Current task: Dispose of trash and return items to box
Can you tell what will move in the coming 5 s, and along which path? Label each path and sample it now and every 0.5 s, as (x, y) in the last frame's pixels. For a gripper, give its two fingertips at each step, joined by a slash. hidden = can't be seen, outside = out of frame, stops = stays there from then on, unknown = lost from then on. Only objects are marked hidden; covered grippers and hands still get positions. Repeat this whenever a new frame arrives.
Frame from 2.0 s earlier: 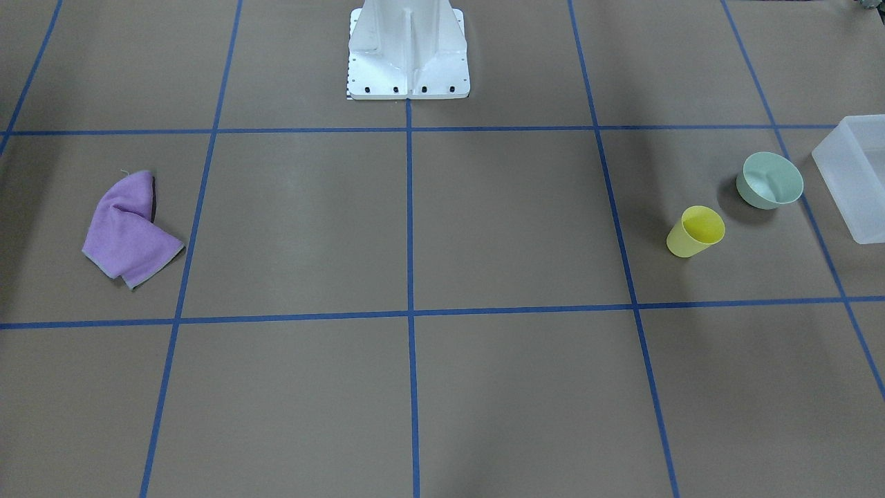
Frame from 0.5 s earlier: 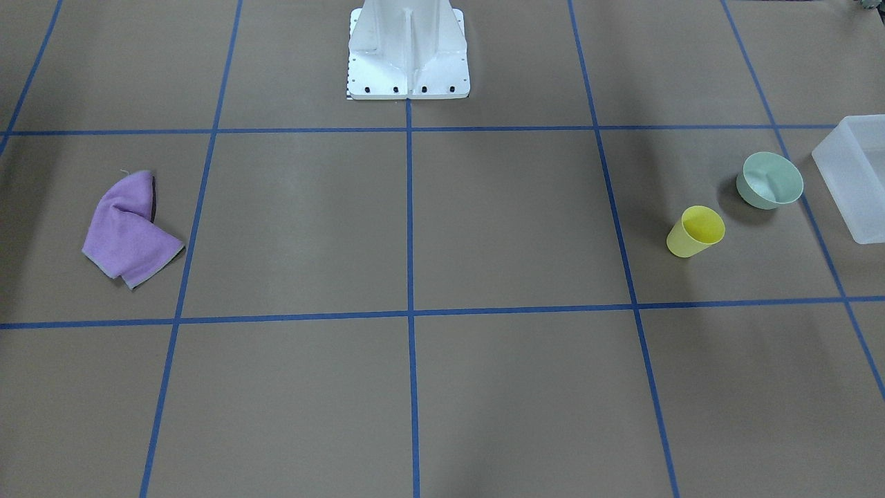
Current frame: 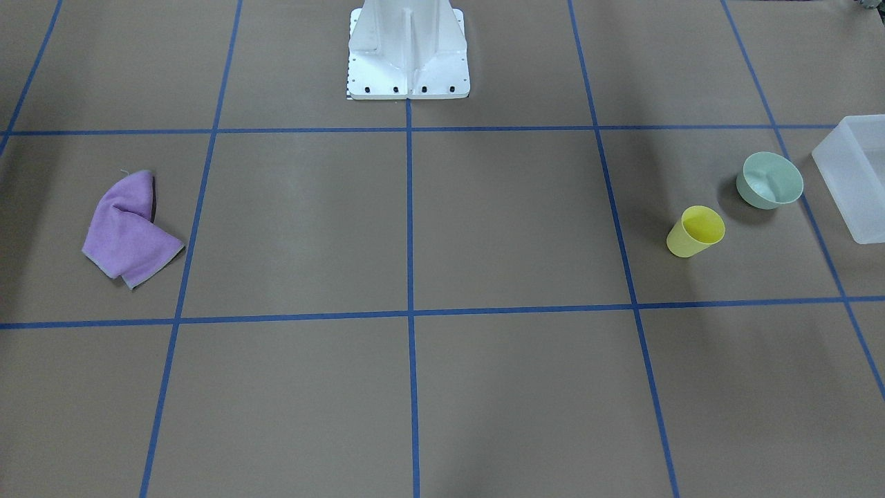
yellow cup: (696, 231) (696, 231) (696, 231) (696, 231) (696, 231) (693, 230) (696, 224) (720, 214) (753, 212) (786, 210) hidden
robot's left gripper: outside outside outside/(879, 207) (811, 225)/(771, 223) (745, 231)/(706, 231) (721, 233)/(691, 232) (702, 227)/(701, 227) (730, 218)/(729, 218) (761, 212)/(760, 212) (800, 211)/(799, 211) outside
robot's right gripper: outside outside outside outside outside outside outside (60, 206)/(4, 221) (128, 217)/(77, 234) (130, 231)/(100, 241) (128, 226)/(127, 227)

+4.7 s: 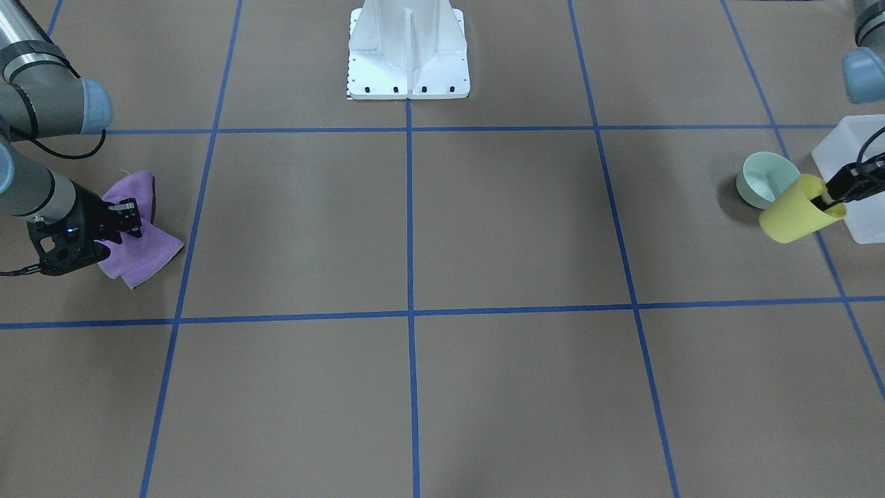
yellow cup: (801, 209) hidden hidden hidden hidden (880, 167) (881, 169) (881, 169) (881, 169) (881, 169) hidden
purple cloth: (135, 232) (141, 231) (146, 230) (147, 228) (139, 224) (123, 221) (77, 219) (42, 216) (26, 214) (9, 212) hidden
robot's left gripper: (849, 211)/(848, 210) outside outside outside outside outside outside outside outside/(864, 186) (864, 207)/(821, 198) (840, 208)/(798, 198)
robot's right gripper: (124, 233)/(115, 236) (132, 221)/(131, 221) (124, 214)/(123, 214) (115, 198)/(114, 198) (105, 197)/(104, 197) (79, 196)/(77, 196) (17, 191)/(16, 191) outside outside outside outside

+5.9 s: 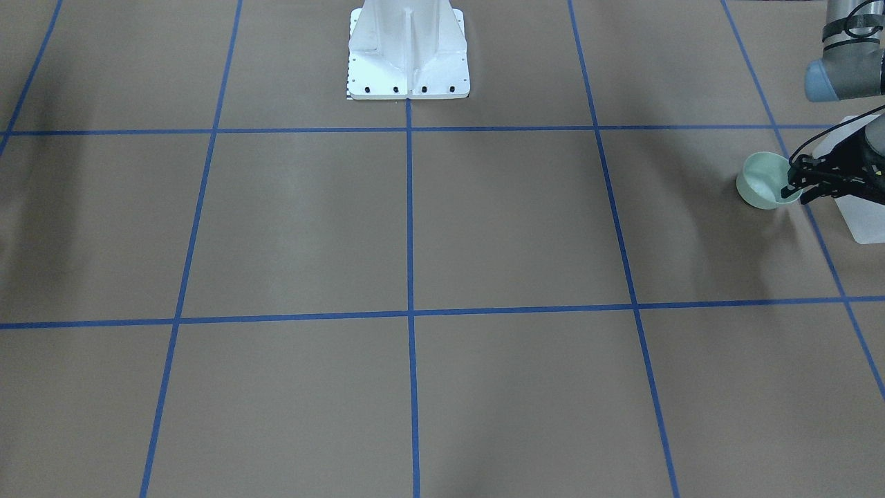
robot's left gripper: (797, 203)/(786, 199) (782, 198)/(781, 197) (771, 182)/(770, 182) (803, 179)/(803, 178) (864, 164)/(863, 164) outside outside outside outside outside outside

